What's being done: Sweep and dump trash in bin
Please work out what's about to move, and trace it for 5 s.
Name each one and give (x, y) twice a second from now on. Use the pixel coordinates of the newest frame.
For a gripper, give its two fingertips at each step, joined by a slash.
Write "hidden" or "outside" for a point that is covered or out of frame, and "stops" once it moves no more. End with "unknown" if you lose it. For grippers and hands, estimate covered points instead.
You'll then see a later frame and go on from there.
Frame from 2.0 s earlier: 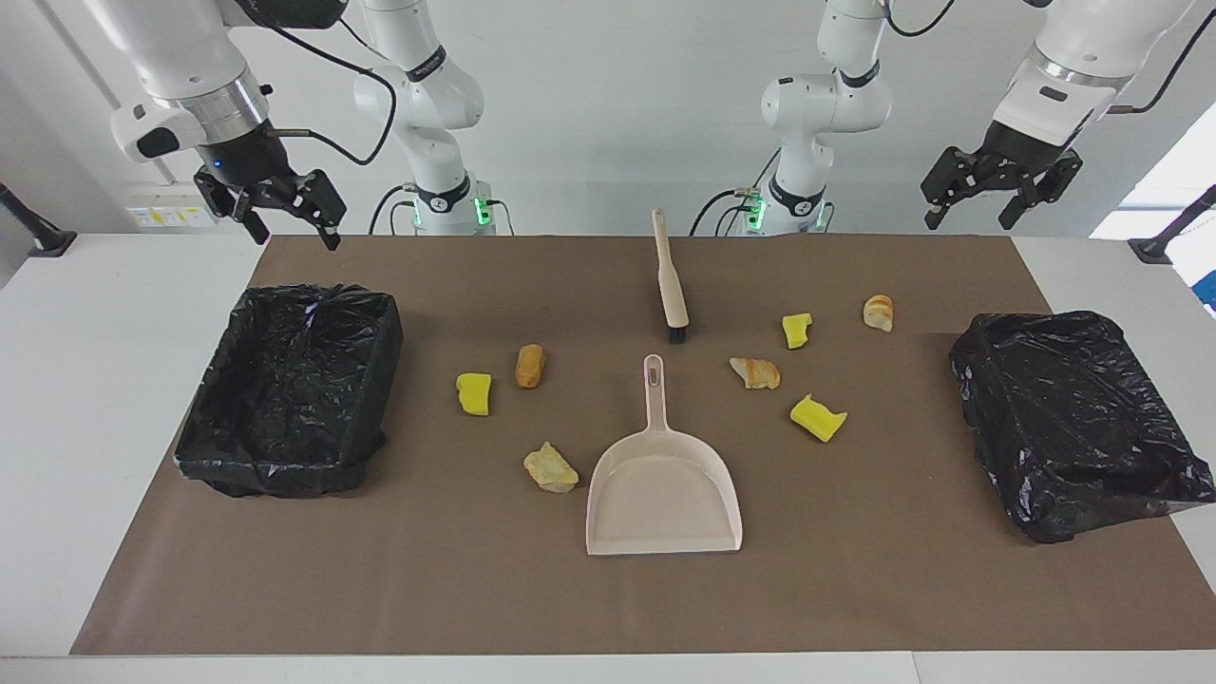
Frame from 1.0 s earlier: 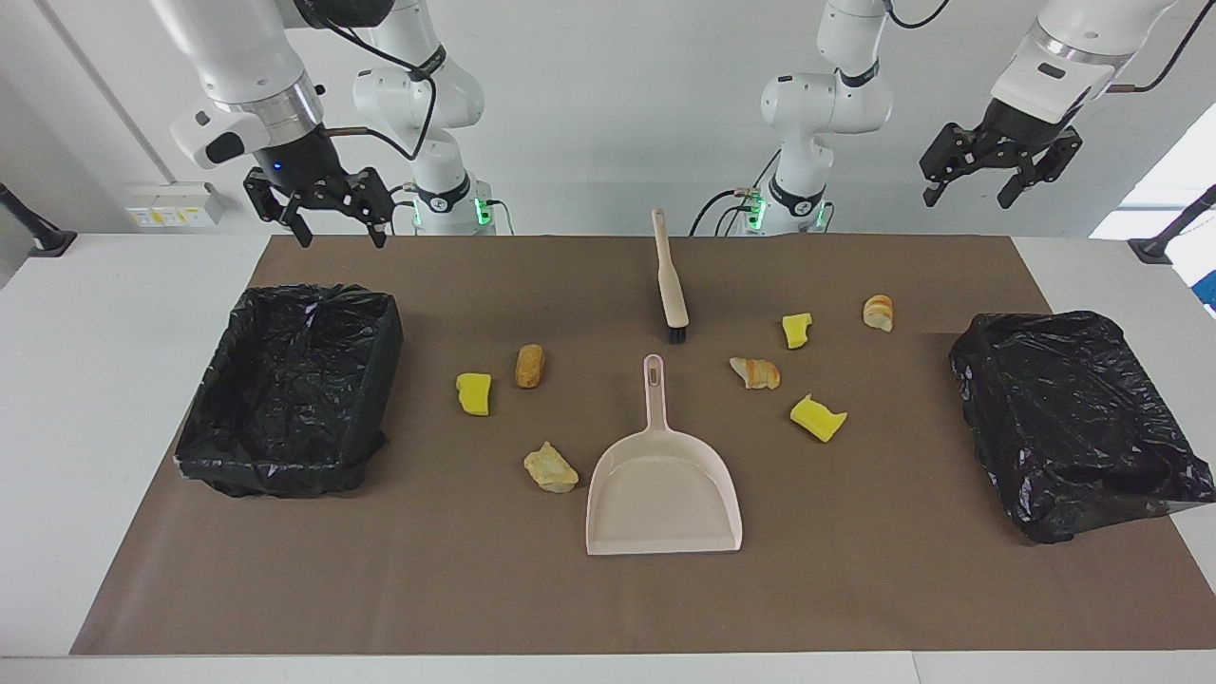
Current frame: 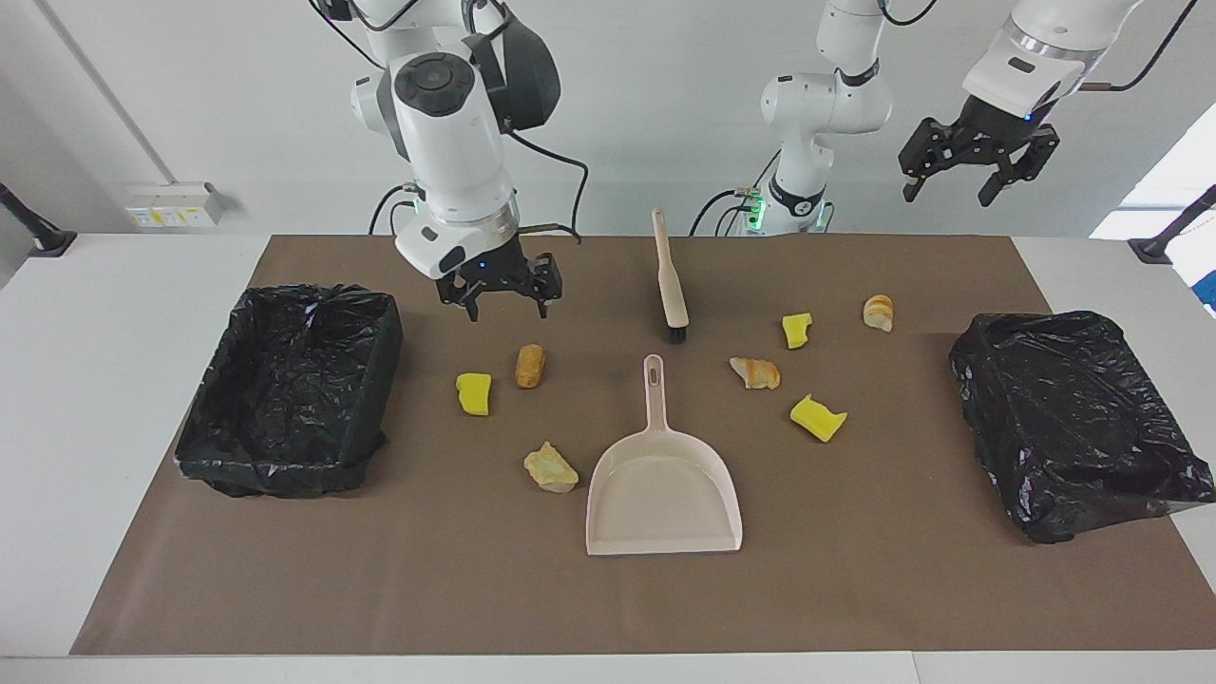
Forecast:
beige hand brush: (669, 283) (669, 283) (669, 283) (669, 283) (669, 283) (671, 283) (671, 285) (766, 293) (863, 294) (904, 291) (895, 295)
robot's left gripper: (910, 196)/(981, 200) (800, 201)/(864, 212) (693, 213)/(745, 221) (649, 235)/(695, 236) (652, 245)/(688, 243) (656, 249)/(676, 249) (653, 249)/(666, 250) (730, 251)/(743, 248) (827, 266)/(838, 260) (871, 265)/(881, 258) (860, 262)/(870, 255)
robot's right gripper: (481, 317)/(544, 314) (520, 317)/(582, 317) (516, 319)/(578, 320) (512, 322)/(574, 321) (512, 322)/(574, 321) (512, 322)/(574, 322) (513, 322)/(574, 322) (526, 344)/(587, 339) (591, 377)/(648, 373) (626, 393)/(680, 393) (638, 400)/(663, 399)

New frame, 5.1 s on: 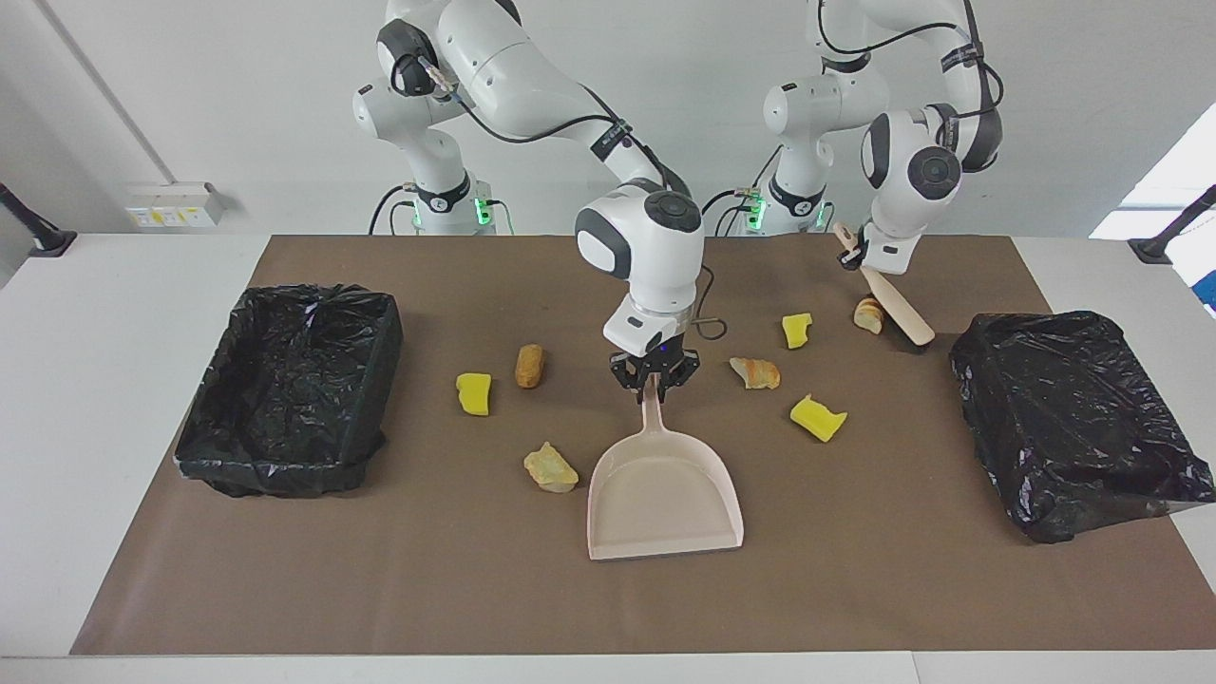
beige hand brush: (891, 296) (837, 332) (822, 349) (853, 365) (885, 376) (907, 387) (929, 409) (948, 459) (913, 426) (840, 377) (812, 347)
beige dustpan: (663, 483) (692, 477) (665, 423) (653, 388) (657, 377) stops
large yellow sponge piece: (819, 418) (819, 418) (820, 425) (842, 440) (865, 447) (880, 454) (895, 464) (892, 461) (867, 448) (795, 415) (762, 400)
rounded croissant piece: (868, 315) (812, 351) (785, 361) stops
robot's left gripper: (853, 266)/(864, 260) (805, 300)/(817, 296) (794, 309)/(807, 308) (842, 315)/(856, 316) (883, 336)/(898, 339) (914, 320)/(931, 324) (923, 367)/(940, 371) (952, 412)/(968, 416) (920, 373)/(935, 377) (851, 324)/(865, 329) (812, 303)/(826, 307)
robot's right gripper: (641, 401)/(659, 400) (642, 397)/(659, 391) (585, 366)/(594, 353) (581, 360)/(583, 344) (591, 374)/(589, 359) stops

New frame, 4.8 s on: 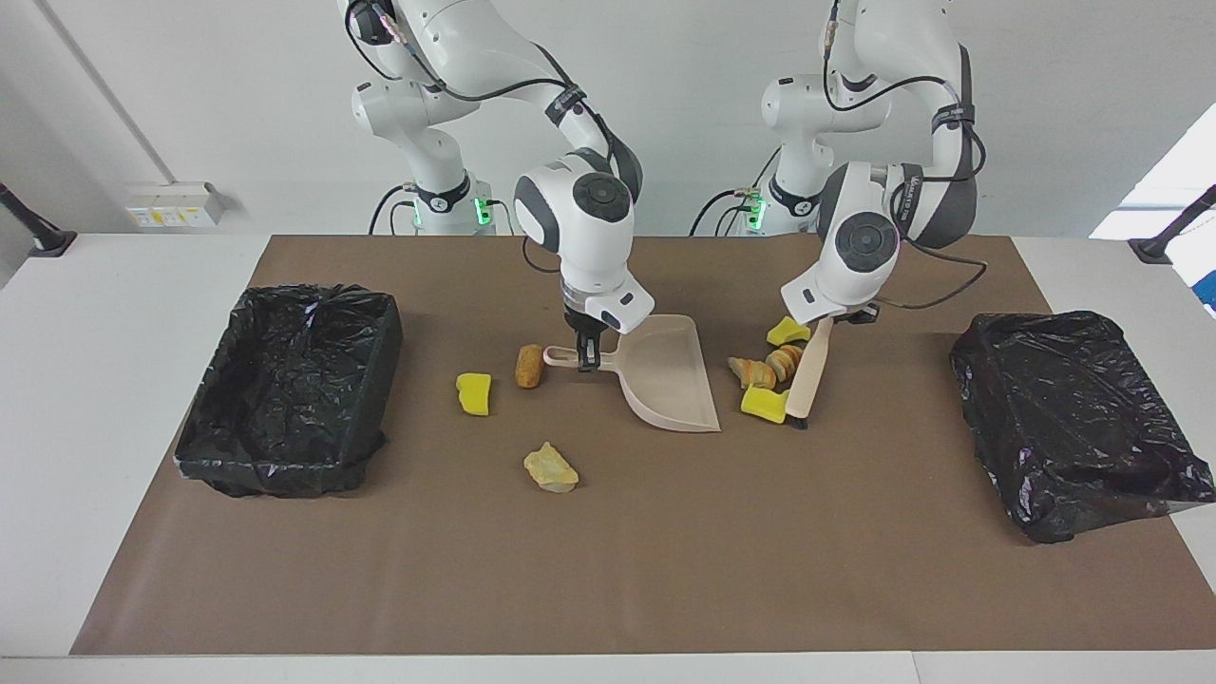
beige hand brush: (811, 361) (814, 333) (828, 323) (816, 330) (758, 343) (702, 336) (715, 325) (744, 305) (745, 302) (723, 324) (700, 350)
small yellow sponge piece: (788, 331) (788, 331) (788, 331) (775, 334) (734, 329) (707, 317) (710, 319) (711, 319) (711, 319) (689, 326) (682, 327)
large yellow sponge piece: (766, 403) (758, 397) (758, 397) (757, 398) (736, 401) (700, 407) (706, 401) (750, 385) (772, 376) stops
pointed croissant piece: (752, 372) (751, 371) (751, 371) (744, 374) (706, 388) (656, 395) (646, 388) stops
rounded croissant piece: (785, 361) (785, 361) (785, 361) (776, 364) (736, 367) (682, 364) (670, 363) stops
robot's left gripper: (821, 314)/(835, 318) (820, 279)/(835, 281) (820, 267)/(834, 263) (794, 292)/(806, 287) (748, 307)/(761, 307) (691, 292)/(705, 294) (709, 283)/(722, 283) (725, 262)/(738, 259) (719, 264)/(731, 259) (691, 291)/(702, 287) (663, 315)/(675, 312)

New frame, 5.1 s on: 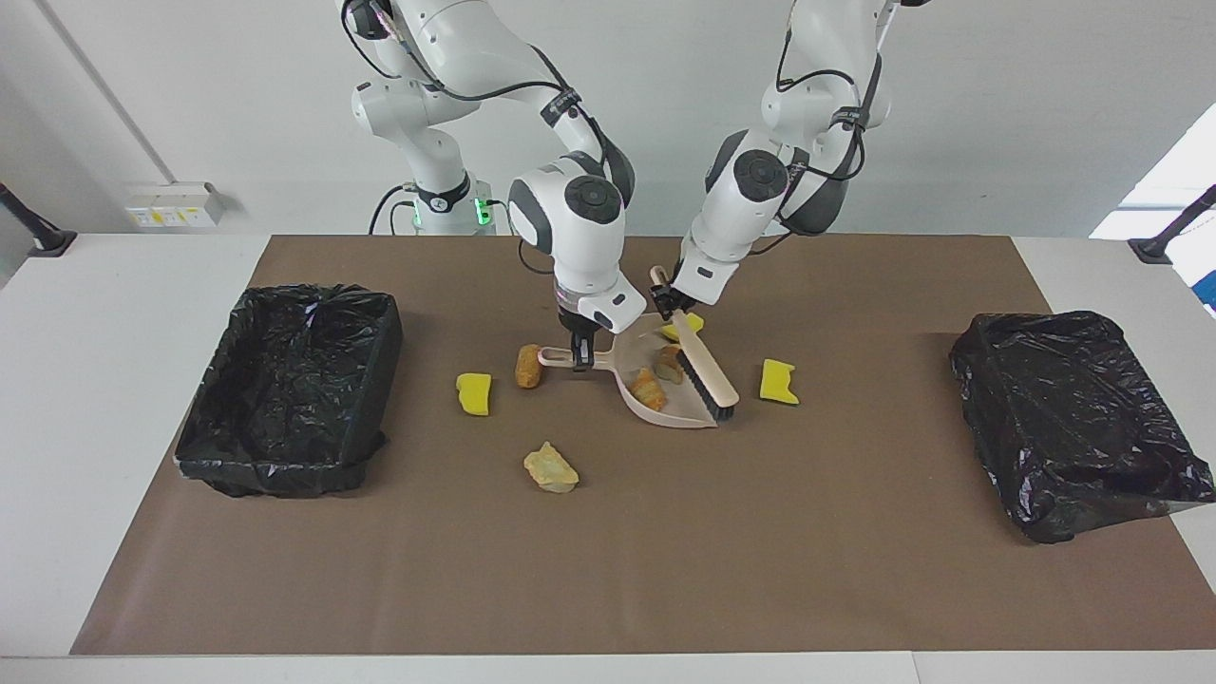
beige hand brush: (697, 353) (791, 353) (821, 351) (769, 350) (707, 341) (714, 351) (720, 346) (717, 308) (694, 272) (675, 264) (678, 264)
beige dustpan: (652, 369) (652, 369) (652, 369) (652, 369) (652, 369) (652, 369) (648, 376) (619, 378) (525, 374) (389, 386) (274, 362)
small yellow sponge piece: (682, 327) (682, 327) (682, 327) (682, 327) (668, 331) (665, 332) (661, 340) (632, 338) (555, 327) (441, 341) (334, 327)
large yellow sponge piece: (777, 382) (777, 382) (776, 382) (738, 374) (684, 367) (676, 369) (682, 385) (658, 386) (569, 385) (428, 401) (304, 382)
pointed croissant piece: (646, 388) (646, 388) (646, 388) (646, 388) (646, 389) (646, 389) (642, 397) (611, 402) (515, 399) (370, 406) (248, 376)
rounded croissant piece: (671, 363) (671, 363) (671, 363) (671, 363) (649, 357) (640, 355) (637, 363) (606, 365) (520, 357) (395, 363) (283, 337)
robot's left gripper: (665, 317)/(677, 314) (758, 316)/(771, 312) (800, 310)/(813, 309) (758, 306)/(771, 307) (677, 294)/(690, 295) (694, 310)/(707, 310) (699, 301)/(713, 300) (699, 262)/(713, 262) (672, 230)/(684, 229) (659, 232)/(670, 230) (662, 233)/(673, 232)
robot's right gripper: (580, 370)/(579, 356) (579, 370)/(579, 356) (580, 370)/(579, 356) (580, 370)/(579, 356) (580, 370)/(579, 356) (580, 370)/(579, 356) (574, 376)/(573, 362) (541, 387)/(540, 371) (434, 371)/(437, 353) (276, 354)/(288, 337) (147, 308)/(163, 292)

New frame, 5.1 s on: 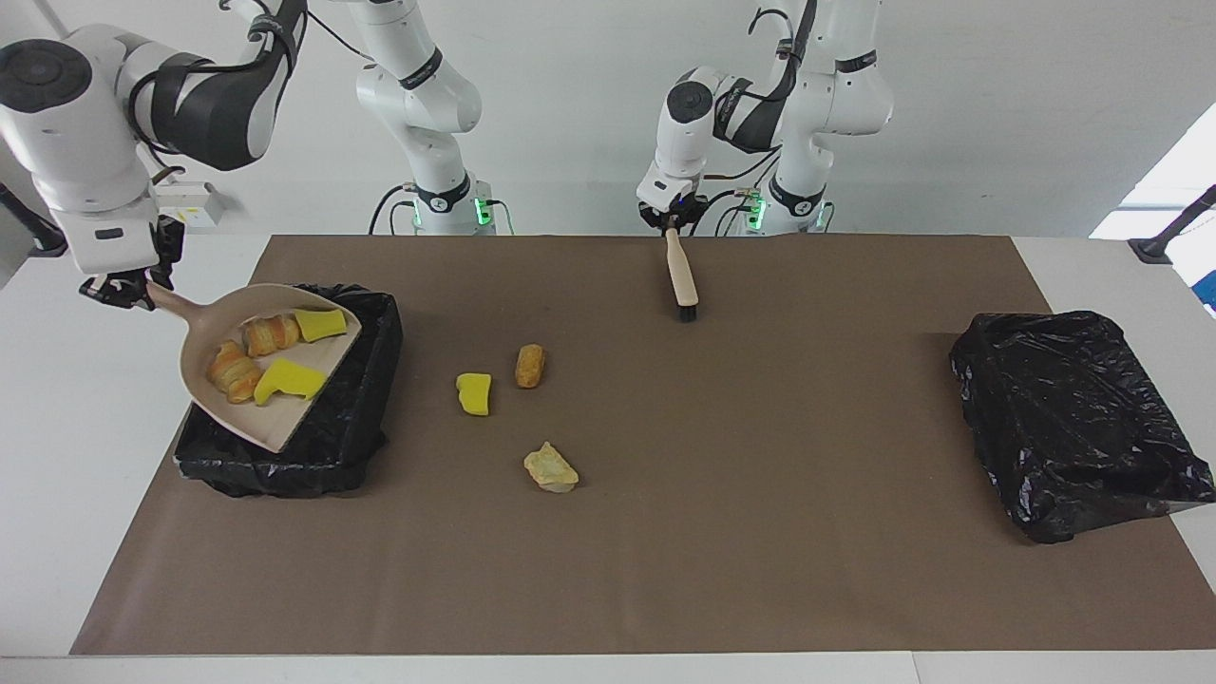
beige dustpan: (260, 359) (241, 336) (234, 327) (269, 339) (426, 400) (563, 440) (668, 455) (701, 459) stops
small yellow sponge piece: (321, 325) (346, 332) (347, 343) stops
large yellow sponge piece: (289, 380) (333, 390) stops
pointed croissant piece: (234, 372) (282, 383) (298, 396) stops
rounded croissant piece: (270, 334) (311, 351) (325, 372) stops
robot's left gripper: (662, 233)/(673, 232) (665, 238)/(681, 238) (644, 238)/(687, 241) (701, 258)/(753, 263) (843, 286)/(906, 296) (915, 232)/(987, 238) (922, 230)/(994, 235) (925, 230)/(997, 235) (928, 229)/(1000, 234) (919, 227)/(991, 233) (912, 226)/(984, 231)
robot's right gripper: (148, 304)/(163, 288) (151, 291)/(165, 275) (80, 240)/(95, 224) (168, 272)/(187, 259) (354, 319)/(373, 308) (518, 357)/(536, 351) (646, 382)/(664, 381) (687, 380)/(719, 380) (676, 328)/(729, 328) (685, 256)/(731, 257) (657, 220)/(698, 224)

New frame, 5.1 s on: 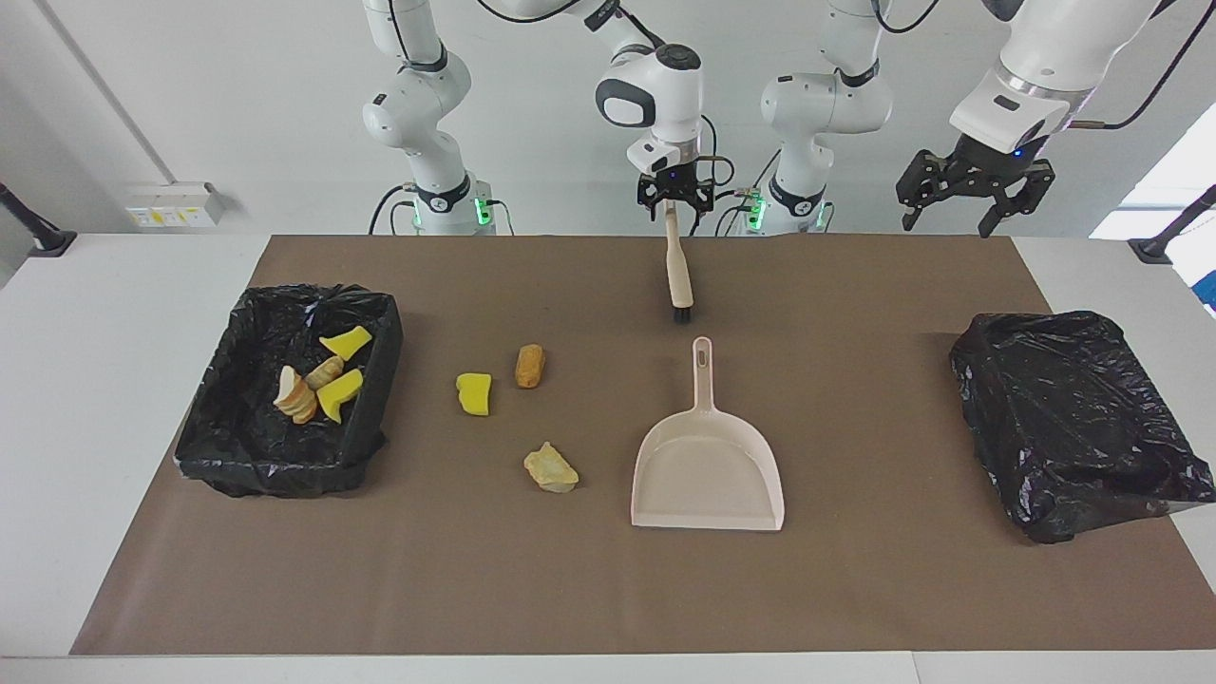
beige hand brush: (676, 264) (676, 264) (665, 264) (631, 269) (549, 282) (465, 338) (452, 349) (495, 343) (528, 349) (574, 348) (629, 331)
beige dustpan: (707, 460) (707, 460) (707, 460) (707, 460) (707, 460) (707, 460) (707, 456) (723, 398) (699, 369) (682, 360) (684, 361)
squarish yellow sponge piece: (473, 393) (473, 393) (473, 393) (473, 393) (473, 393) (475, 393) (475, 393) (514, 385) (547, 391) (597, 394) (665, 376)
golden brown nugget: (530, 365) (530, 365) (530, 365) (530, 365) (530, 365) (530, 365) (530, 365) (537, 364) (565, 364) (612, 365) (673, 344)
robot's left gripper: (911, 226)/(982, 231) (882, 241)/(953, 248) (740, 304)/(801, 312) (683, 357)/(736, 366) (681, 375)/(732, 383) (684, 391)/(720, 396) (716, 388)/(734, 392) (772, 338)/(785, 351) (746, 325)/(753, 339) stops
robot's right gripper: (657, 219)/(697, 223) (655, 223)/(691, 227) (667, 229)/(679, 230) (641, 234)/(653, 236) (556, 234)/(570, 236) (464, 289)/(478, 289) (451, 300)/(465, 300) (495, 294)/(508, 293) (534, 302)/(547, 302) (582, 300)/(595, 300) (615, 281)/(628, 276)

